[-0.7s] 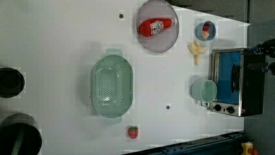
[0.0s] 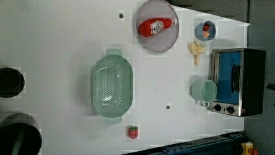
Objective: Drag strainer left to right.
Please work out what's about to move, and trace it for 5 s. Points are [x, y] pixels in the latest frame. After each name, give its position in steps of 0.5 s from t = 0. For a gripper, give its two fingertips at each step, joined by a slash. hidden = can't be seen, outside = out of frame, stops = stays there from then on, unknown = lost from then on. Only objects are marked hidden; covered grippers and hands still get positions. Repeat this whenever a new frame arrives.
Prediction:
green oval strainer: [112, 86] [112, 86] [112, 86] [112, 86] [112, 86] [119, 87] [136, 87] [153, 86] [167, 85] [180, 83] [187, 83]
black robot gripper: [267, 86]/[274, 104] [207, 85]/[214, 105] [148, 84]/[154, 105] [116, 82]/[121, 103] [119, 77]/[122, 98] [125, 77]/[128, 98] [140, 77]/[142, 96] [155, 77]/[156, 95] [169, 75]/[170, 93] [183, 74]/[183, 91] [190, 73]/[191, 90]

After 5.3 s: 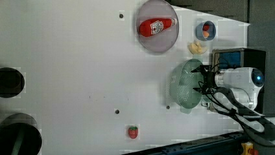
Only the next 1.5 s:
black robot gripper: [191, 72]/[193, 89] [206, 74]/[213, 91] [238, 78]/[245, 98] [253, 93]/[262, 113]

